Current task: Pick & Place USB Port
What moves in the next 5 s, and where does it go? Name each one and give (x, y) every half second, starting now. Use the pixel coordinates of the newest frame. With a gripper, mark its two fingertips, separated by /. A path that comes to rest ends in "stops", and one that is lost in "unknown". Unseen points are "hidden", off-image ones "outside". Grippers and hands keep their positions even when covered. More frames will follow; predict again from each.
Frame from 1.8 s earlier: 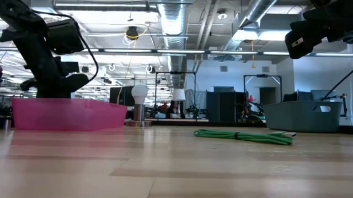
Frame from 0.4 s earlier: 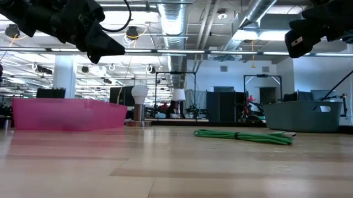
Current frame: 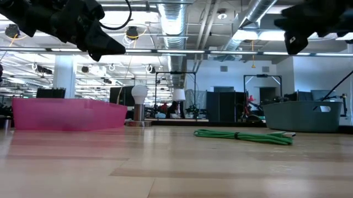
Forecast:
green coiled USB cable: (244, 136) (244, 136) (244, 136) (244, 136) (244, 136) (243, 135) (242, 135) (240, 134) (248, 119) (269, 85) (292, 71)
robot's right gripper: (281, 15)/(275, 22) (262, 59)/(262, 64) (246, 88)/(249, 91) (215, 111)/(218, 115) (224, 134)/(228, 137) (231, 110)/(235, 114) (233, 137)/(237, 139) (230, 138)/(232, 139) (235, 123)/(235, 123) (260, 73)/(260, 73) (282, 65)/(282, 65)

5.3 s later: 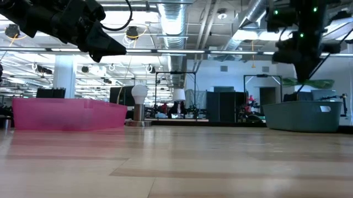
green coiled USB cable: (306, 83) (305, 100) (305, 109) hidden hidden hidden hidden hidden hidden hidden hidden
robot's left gripper: (124, 51)/(123, 49) (124, 50)/(123, 48) (124, 50)/(123, 48) (124, 50)/(123, 48) (125, 49)/(124, 47) (127, 48)/(126, 46) (121, 35)/(119, 33) outside (77, 3)/outside (78, 13)/(73, 9) (80, 34)/(75, 31)
robot's right gripper: (301, 81)/(301, 81) (301, 100)/(301, 100) (302, 108)/(303, 108) (292, 105)/(298, 104) (236, 50)/(238, 53) (232, 22)/(233, 27) (233, 22)/(233, 27) (264, 1)/(259, 9) outside/(288, 2) (300, 4)/(292, 12) (297, 17)/(289, 24)

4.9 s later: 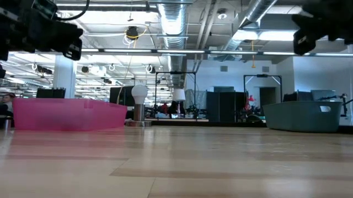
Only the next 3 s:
robot's left gripper: (80, 30)/(75, 27) (80, 34)/(75, 31) (82, 45)/(77, 42) (82, 62)/(78, 59) (81, 73)/(77, 71) stops
robot's right gripper: (300, 10)/(291, 17) (296, 19)/(288, 26) (295, 35)/(287, 43) stops

